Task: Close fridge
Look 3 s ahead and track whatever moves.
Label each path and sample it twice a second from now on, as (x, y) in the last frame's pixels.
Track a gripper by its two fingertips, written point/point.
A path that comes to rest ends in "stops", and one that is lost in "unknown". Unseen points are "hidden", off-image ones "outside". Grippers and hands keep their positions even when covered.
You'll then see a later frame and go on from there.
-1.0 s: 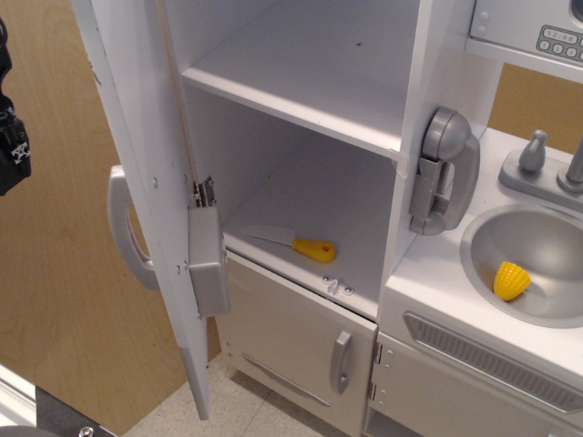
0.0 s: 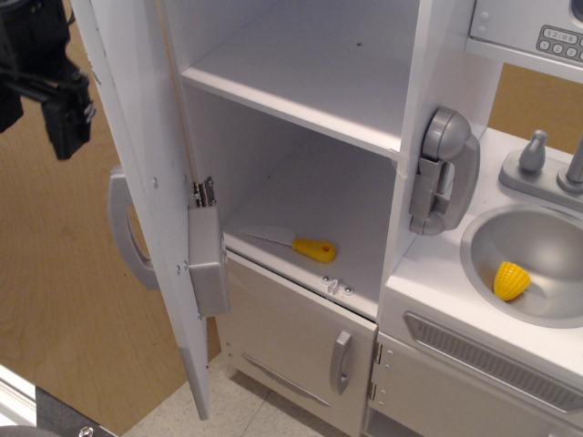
white upper fridge door: (159, 168) (193, 180) (240, 157) (266, 149) (288, 140) (291, 137) (291, 137)
black robot gripper: (0, 132)/(63, 159) (51, 108)/(118, 130) (108, 106)/(176, 126) (135, 90)/(203, 107) (156, 74)/(223, 88) (160, 68)/(228, 83) (147, 87)/(214, 107)

